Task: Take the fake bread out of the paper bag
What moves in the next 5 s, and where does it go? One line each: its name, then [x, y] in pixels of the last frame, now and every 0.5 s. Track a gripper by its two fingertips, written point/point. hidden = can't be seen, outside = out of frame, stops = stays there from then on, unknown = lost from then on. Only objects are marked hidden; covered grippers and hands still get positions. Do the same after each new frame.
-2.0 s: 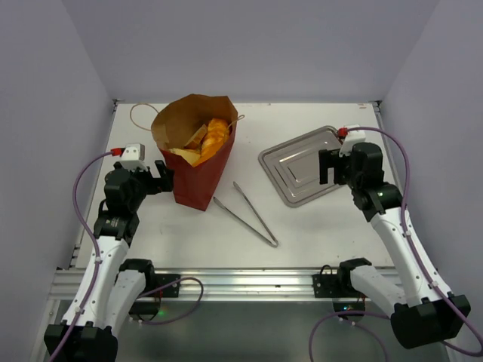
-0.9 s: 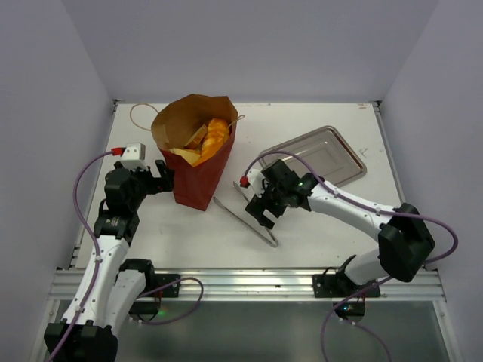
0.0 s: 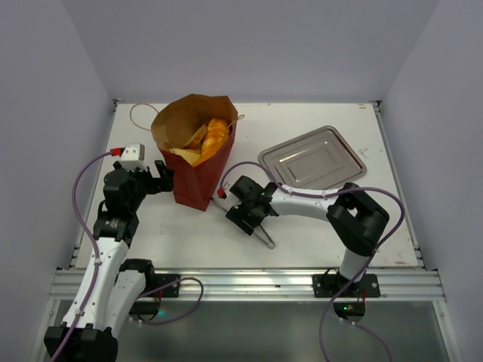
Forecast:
red paper bag: [196, 149] [196, 149] [196, 149] [196, 149] [196, 149] [196, 149] [196, 149] [206, 147] [211, 157] [216, 166] [214, 165]
metal tongs: [244, 221] [254, 211] [296, 169] [306, 163] [308, 158] [306, 158] [303, 148] [301, 134] [285, 148] [258, 175] [240, 168]
bread slice: [196, 137] [196, 137] [196, 137] [196, 137] [196, 137] [196, 137] [196, 137] [207, 131] [217, 140] [223, 151] [222, 152]
triangular sandwich: [186, 155] [186, 155] [186, 155] [186, 155] [186, 155] [186, 155] [186, 155] [188, 148] [194, 158] [197, 164] [197, 165]
smooth orange oblong bread: [208, 155] [208, 155] [208, 155] [208, 155] [208, 155] [208, 155] [208, 155] [213, 165] [214, 177] [212, 185] [215, 185]
braided bread loaf: [214, 140] [214, 140] [214, 140] [214, 140] [214, 140] [214, 140] [214, 140] [221, 144] [224, 156] [225, 166] [225, 167]
robot's left gripper: [146, 171]/[172, 170] [146, 170]/[172, 170] [145, 169]/[171, 169] [145, 169]/[171, 169] [135, 157]/[162, 154] [141, 148]/[160, 133] [158, 145]/[165, 138] [176, 126]/[176, 126] [190, 137]/[190, 137] [194, 148]/[194, 148] [195, 148]/[195, 148]
robot's right gripper: [246, 231]/[256, 217] [259, 215]/[259, 215] [299, 179]/[302, 176] [307, 170]/[315, 164] [308, 165]/[315, 160] [307, 166]/[313, 160] [305, 157]/[311, 151] [306, 146]/[312, 138] [281, 172]/[286, 163] [267, 183]/[270, 172] [259, 175]/[262, 163]

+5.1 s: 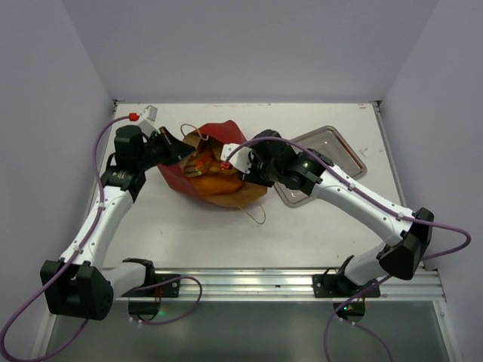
metal tongs: [238, 167] [231, 165] [229, 166] [255, 174] [284, 193] [312, 159] [341, 156] [338, 155] [338, 154] [332, 153] [281, 170]
bread slice: [222, 152] [221, 152] [222, 151] [227, 157] [235, 178] [273, 127] [323, 136] [323, 143] stops
smooth orange oblong bread: [215, 185] [217, 186] [219, 186] [220, 186] [223, 178] [223, 179] [219, 183] [219, 184] [219, 184] [217, 185] [211, 189]
braided bread loaf: [225, 167] [226, 167] [226, 168] [226, 166] [230, 156] [230, 157] [226, 160] [226, 162] [226, 162] [225, 163] [223, 168]
robot's left gripper: [195, 148]/[195, 148] [194, 147]/[194, 147] [194, 148]/[194, 148] [194, 147]/[194, 147] [193, 136]/[193, 136] [191, 137]/[191, 137] [190, 144]/[190, 144] [190, 147]/[190, 147] stops
robot's right gripper: [258, 175]/[261, 163] [255, 175]/[258, 163] [253, 168]/[254, 166] [272, 170]/[272, 167] [292, 201]/[292, 198] [320, 162]/[322, 159] [340, 165]/[343, 164] [338, 165]/[340, 163] [336, 164]/[344, 158] [332, 162]/[341, 156] [294, 182]/[296, 171]

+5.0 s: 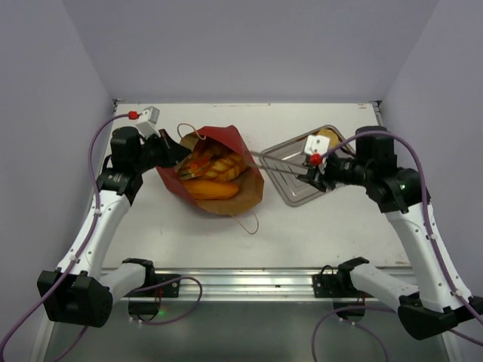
metal tongs: [285, 167] [247, 191] [230, 178] [225, 180] [222, 180] [249, 176] [259, 178] [269, 166] [274, 157] [285, 144] [305, 128]
triangular sandwich: [195, 168] [194, 169] [195, 169] [195, 170] [196, 170] [211, 168] [217, 172] [217, 163] [219, 152] [227, 135] [250, 109]
smooth orange oblong bread: [211, 189] [210, 189] [211, 189] [211, 189] [211, 191] [218, 189] [220, 189] [219, 188] [219, 186] [219, 183] [219, 181]
robot's left gripper: [190, 151]/[190, 151] [192, 152]/[192, 152] [192, 153]/[192, 153] [193, 153]/[193, 153] [192, 153]/[192, 153] [191, 152]/[191, 152] [189, 149]/[189, 149] [188, 145]/[188, 145] [186, 144]/[186, 144] [184, 143]/[184, 143] [182, 145]/[182, 145]
robot's right gripper: [298, 177]/[301, 166] [253, 195]/[253, 185] [243, 181]/[245, 170] [241, 186]/[242, 175] [239, 181]/[240, 176] [253, 176]/[254, 170] [266, 182]/[267, 177] [273, 170]/[275, 165] [278, 163]/[280, 158] [290, 152]/[293, 147] [310, 134]/[314, 129]

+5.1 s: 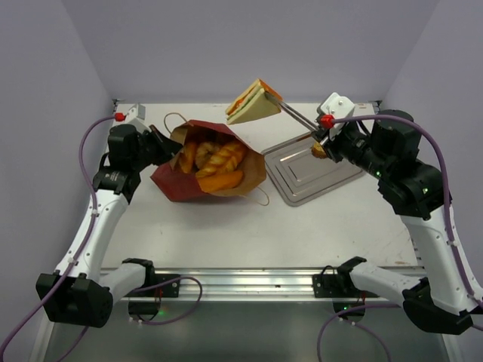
red paper bag: [208, 162] [205, 166] [204, 171] [203, 173] [202, 173] [202, 173] [203, 173] [205, 172] [203, 170] stops
metal tongs: [309, 125] [323, 136] [324, 163] [326, 163] [327, 156] [329, 151] [324, 146] [296, 154] [257, 193] [235, 187] [230, 190]
triangular sandwich: [254, 104] [279, 114] [287, 151] [289, 158] [289, 156] [291, 152] stops
smooth orange oblong bread: [219, 181] [212, 185] [206, 190] [203, 192] [202, 193] [202, 193] [202, 193] [203, 191] [204, 189] stops
braided bread loaf: [221, 160] [215, 164] [213, 168] stops
small baguette: [187, 157] [181, 162] [178, 166] [177, 167] [176, 168] [176, 168] [176, 168] [179, 167] stops
robot's left gripper: [181, 145]/[181, 145] [178, 150]/[178, 150] [177, 153]/[177, 153] [177, 155]/[177, 155] [178, 156]/[178, 156] [178, 156]/[178, 156] [179, 156]/[179, 156] [183, 158]/[183, 158] [184, 155]/[184, 155] stops
robot's right gripper: [313, 132]/[317, 127] [330, 140]/[334, 137] [323, 168]/[327, 165] [323, 170]/[326, 168] [326, 159]/[329, 157] [325, 156]/[330, 153] [325, 150]/[332, 147] [307, 158]/[311, 148] [259, 200]/[258, 191] [253, 190]/[254, 180] [251, 195]/[252, 183]

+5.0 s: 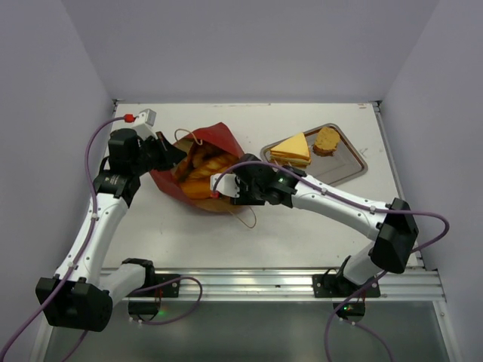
metal tongs: [230, 190] [225, 189] [232, 189] [249, 189] [263, 188] [255, 190] [244, 193] [238, 193] [231, 193] [228, 192] [237, 192]
smooth orange oblong bread: [208, 189] [206, 189] [209, 187] [215, 184] [222, 183] [221, 184] [221, 184] [221, 184] [221, 184] [221, 184] [217, 185]
robot's right gripper: [251, 195]/[252, 183] [252, 194]/[252, 184] [252, 193]/[253, 185] [261, 191]/[261, 183] [270, 189]/[271, 183] [266, 191]/[266, 186] [260, 196]/[261, 186] [259, 194]/[259, 181] [258, 193]/[258, 180] [259, 190]/[259, 184] [260, 190]/[260, 189]

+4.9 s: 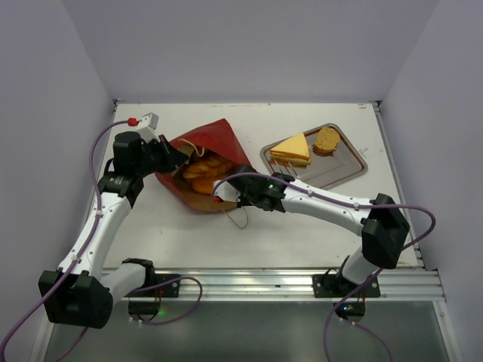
metal tongs: [229, 192] [261, 192] [300, 192] [349, 176] [358, 177] [353, 173] [354, 173] [355, 171] [357, 170] [357, 168] [358, 164]
smooth orange oblong bread: [219, 185] [213, 187] [251, 175] [325, 142] [346, 153] [344, 154] [345, 154] [345, 155] stops
robot's right gripper: [259, 190]/[259, 189] [268, 192]/[268, 189] [308, 195]/[310, 191] [349, 177]/[353, 175] [358, 180]/[362, 180] [352, 175]/[356, 177] [353, 175]/[357, 177] [355, 173]/[361, 176] [354, 172]/[362, 177] [354, 170]/[364, 176] [356, 165]/[368, 171]

